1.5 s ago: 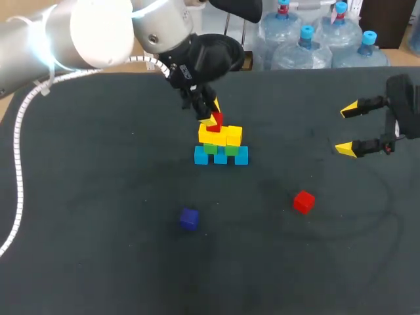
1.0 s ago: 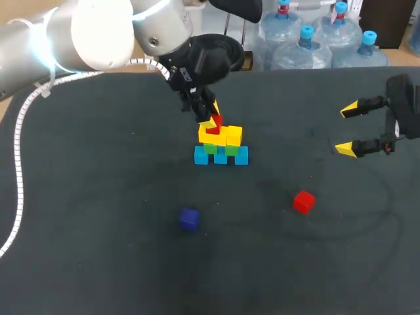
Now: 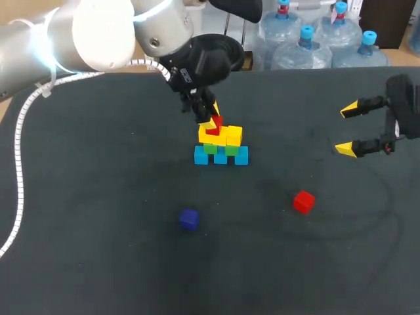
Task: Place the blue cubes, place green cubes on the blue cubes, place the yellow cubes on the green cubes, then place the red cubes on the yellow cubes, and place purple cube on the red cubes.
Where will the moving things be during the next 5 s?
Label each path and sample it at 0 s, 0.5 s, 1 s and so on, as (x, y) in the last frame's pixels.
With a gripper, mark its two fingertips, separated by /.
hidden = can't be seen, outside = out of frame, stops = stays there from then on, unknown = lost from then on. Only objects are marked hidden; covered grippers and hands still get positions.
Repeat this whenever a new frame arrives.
robot's left gripper: (215, 117)/(213, 126) (215, 116)/(212, 126) (216, 109)/(210, 131) (215, 112)/(211, 125) (215, 113)/(212, 125) (219, 96)/(211, 122) (185, 68)/(175, 100) (143, 75)/(131, 109) (121, 92)/(107, 129) (117, 93)/(106, 133) (117, 93)/(106, 134)
robot's right gripper: (338, 147)/(344, 115) (338, 147)/(344, 115) (338, 147)/(344, 115) (338, 147)/(344, 115) (338, 147)/(344, 115) (338, 147)/(344, 115) (338, 147)/(344, 115) (338, 147)/(344, 115) (338, 147)/(344, 115) (338, 153)/(344, 121) (341, 181)/(345, 146)

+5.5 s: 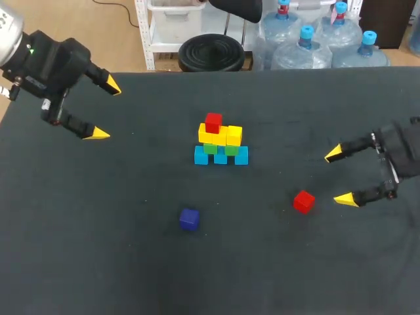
red cube: (304, 202) (304, 202) (304, 202) (304, 202) (304, 203) (304, 202) (304, 182) (293, 149) (274, 130) (254, 122) (236, 119)
robot's right gripper: (336, 198)/(327, 161) (329, 203)/(306, 169) (333, 201)/(300, 173) (323, 205)/(288, 181) (313, 204)/(296, 192) (311, 204)/(299, 195) (309, 185)/(299, 175) (298, 140)/(293, 129) (274, 129)/(272, 118) (248, 121)/(248, 110) (235, 120)/(236, 109)

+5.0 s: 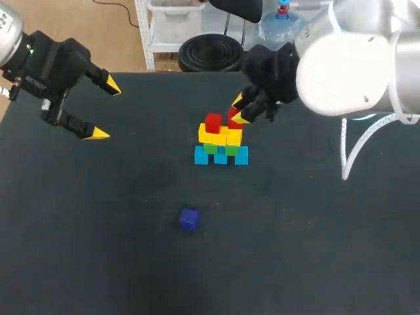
red cube: (236, 119) (231, 121) (229, 122) (227, 122) (226, 122) stops
robot's right gripper: (235, 120)/(236, 109) (231, 122)/(232, 111) (230, 121)/(231, 111) (228, 122)/(229, 112) (227, 123)/(228, 113) (228, 124)/(229, 114) (228, 124)/(229, 114) (228, 125)/(229, 115) (227, 126)/(228, 115) (227, 126)/(228, 114) (227, 129)/(229, 112)

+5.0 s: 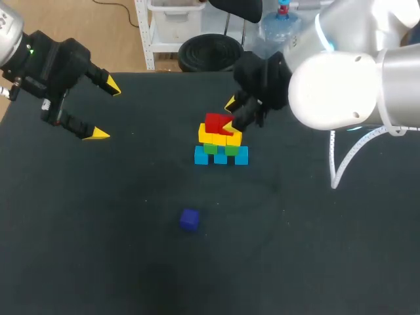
robot's left gripper: (117, 93)/(106, 134) (117, 93)/(106, 134) (117, 93)/(106, 134) (117, 93)/(106, 134) (117, 93)/(106, 134) (117, 93)/(106, 134) (117, 93)/(106, 134) (117, 93)/(106, 134) (117, 93)/(106, 134) (119, 98)/(106, 138) (147, 136)/(133, 177)
robot's right gripper: (227, 129)/(229, 112) (228, 127)/(229, 113) (228, 126)/(229, 111) (228, 125)/(229, 110) (231, 122)/(232, 104) (276, 118)/(278, 85) (327, 130)/(330, 95) (379, 143)/(379, 105) (386, 146)/(382, 109) stops

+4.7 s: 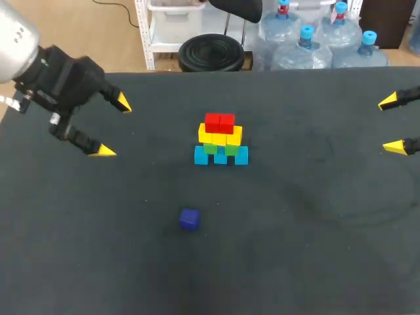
purple cube: (190, 219) (190, 219) (190, 219) (190, 219) (190, 219) (190, 220) (190, 218) (188, 195) (192, 164) (200, 137) (208, 111)
robot's left gripper: (129, 112)/(114, 152) (158, 156)/(141, 197) (177, 182)/(158, 221) (186, 189)/(168, 226) (192, 195)/(176, 228) (191, 206)/(182, 226) (190, 209)/(184, 222) (189, 192)/(184, 204) (177, 126)/(174, 139) (184, 102)/(181, 115) (207, 100)/(204, 112)

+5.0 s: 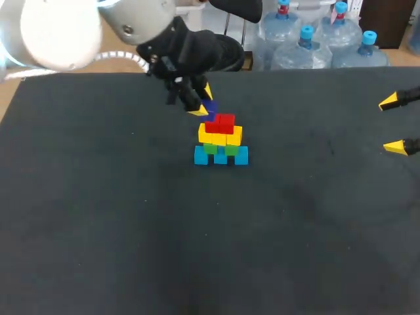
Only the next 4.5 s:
purple cube: (208, 111) (216, 113) (223, 113) (222, 110) (220, 111) stops
robot's left gripper: (207, 100)/(204, 112) (220, 102)/(217, 113) (223, 104)/(220, 115) (220, 101)/(218, 112) (218, 103)/(216, 113) stops

